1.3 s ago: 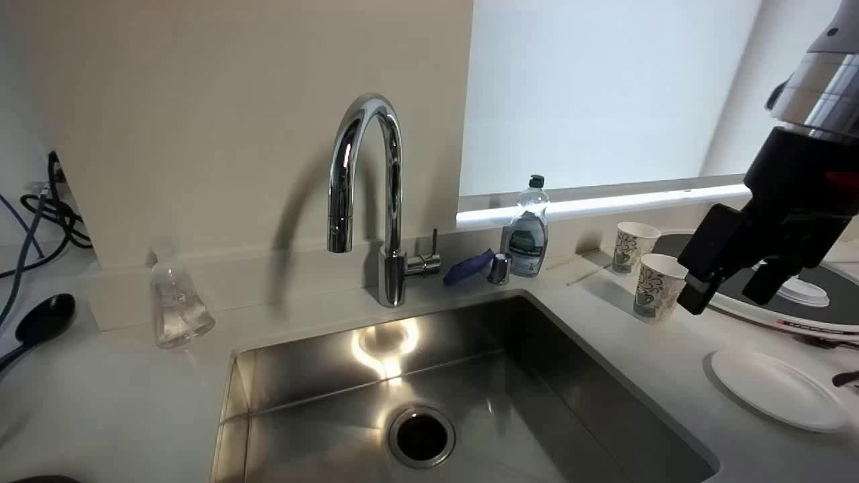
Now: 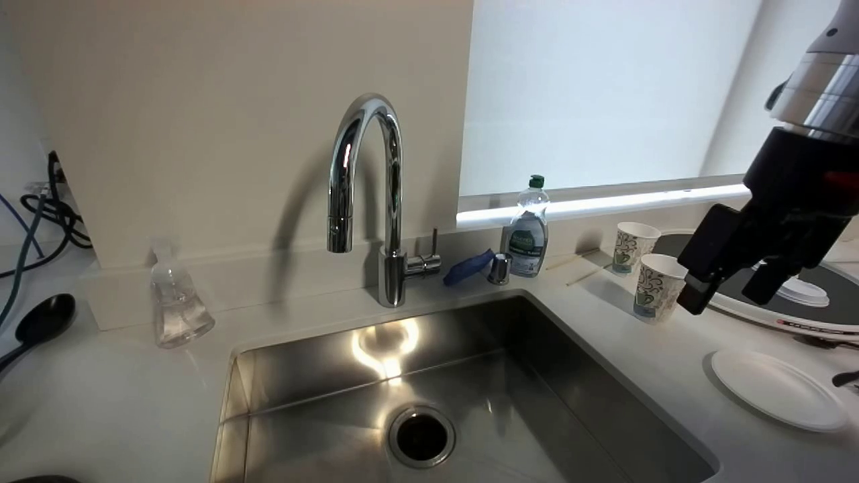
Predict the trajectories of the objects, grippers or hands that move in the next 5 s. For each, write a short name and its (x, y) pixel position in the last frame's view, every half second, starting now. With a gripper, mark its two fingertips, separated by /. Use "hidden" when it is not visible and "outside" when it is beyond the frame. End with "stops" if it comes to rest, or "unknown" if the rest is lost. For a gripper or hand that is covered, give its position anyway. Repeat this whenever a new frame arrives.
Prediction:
gripper: (749, 299)/(689, 309) (749, 299)/(689, 309) (747, 283)/(686, 293) (712, 271)/(655, 277) (697, 268)/(643, 274) (691, 266)/(639, 271) (692, 266)/(640, 272) (693, 263)/(642, 269) (687, 272)/(645, 277) (680, 272)/(644, 277) (684, 267)/(634, 274)

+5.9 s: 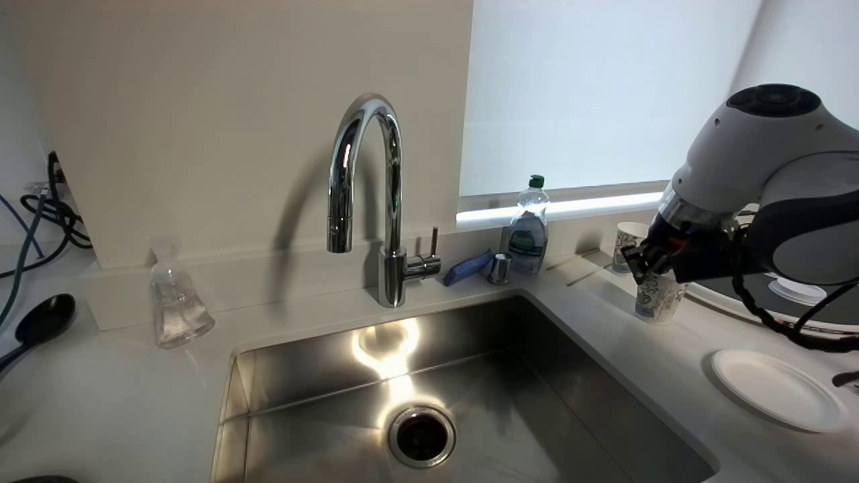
patterned paper cup: (662, 290) (641, 290) (599, 295) (558, 305) (537, 323) (525, 337) (516, 339) (478, 352) (429, 369) (401, 388) (388, 409)
gripper: (649, 279)/(638, 281) (628, 273)/(626, 273) (583, 279)/(582, 279) (540, 282)/(539, 283) (521, 303)/(519, 304) (512, 317)/(510, 318) (509, 318)/(508, 318) (448, 346)/(447, 347) (406, 367)/(404, 368) (371, 395)/(369, 397) (363, 406)/(361, 408)

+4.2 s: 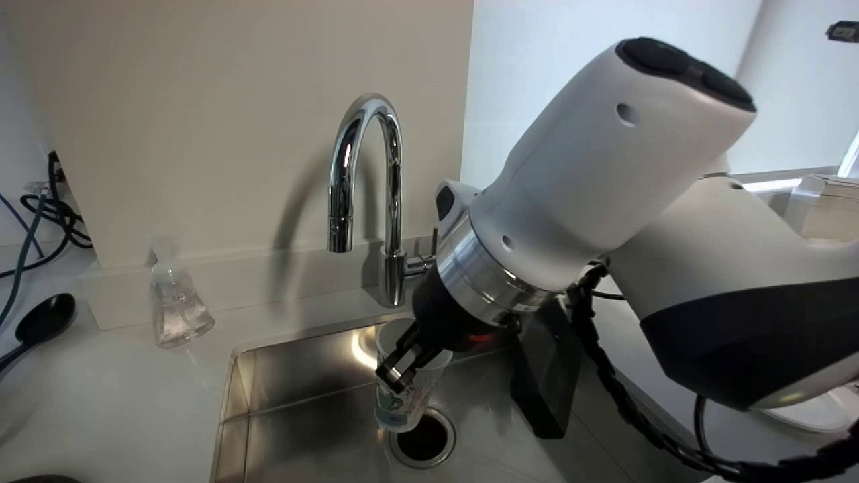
patterned paper cup: (409, 376) (396, 396) (383, 417) (370, 434) (357, 448) (351, 449) (351, 445) (354, 438) (357, 433) stops
gripper: (391, 371)/(390, 373) (364, 411)/(363, 413) (362, 411)/(361, 413) (355, 441)/(354, 444) (344, 460)/(343, 463) (337, 460)/(336, 462) (338, 453)/(337, 456) (342, 445)/(341, 447) (344, 438)/(344, 440) stops

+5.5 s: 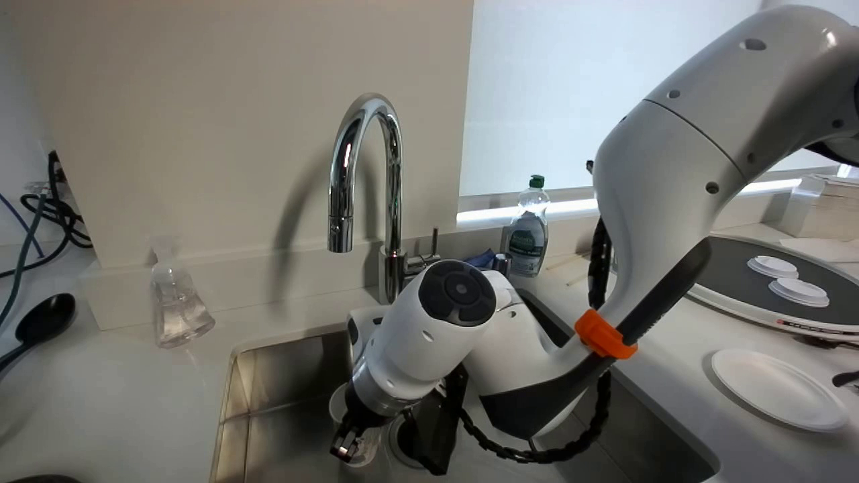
gripper: (344, 430)/(343, 431) (344, 430)/(343, 431) (347, 426)/(342, 436) (358, 402)/(338, 442) (358, 369)/(329, 420) (373, 370)/(342, 421) (420, 362)/(384, 406) (452, 352)/(415, 391) (481, 325)/(443, 359) (510, 292)/(468, 316) (513, 289)/(469, 308)

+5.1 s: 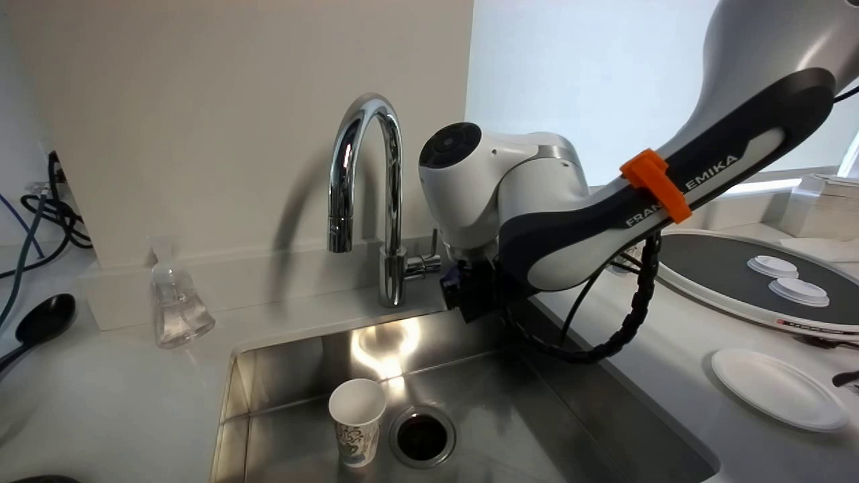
gripper: (513, 289)/(469, 308) (516, 273)/(471, 288) (511, 265)/(466, 272) (499, 257)/(454, 258) (489, 253)/(445, 251) (483, 252)/(439, 248) (479, 250)/(436, 244) (474, 248)/(431, 240) (473, 240)/(431, 231) stops

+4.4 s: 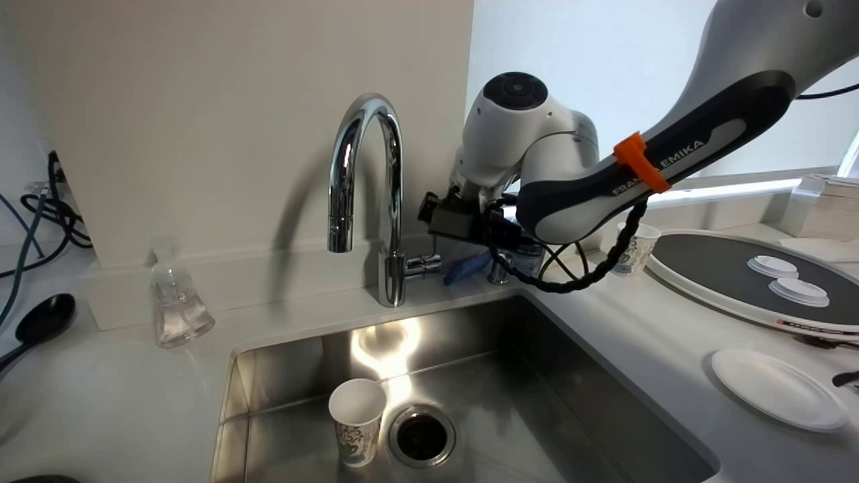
gripper: (474, 239)/(432, 230) (474, 238)/(433, 230) (478, 239)/(436, 232) (487, 240)/(445, 234) (490, 239)/(447, 234) (492, 235)/(448, 233) (510, 235)/(465, 238) (499, 272)/(455, 275) (495, 284)/(451, 288) (475, 303)/(431, 307) (460, 332)/(414, 341)

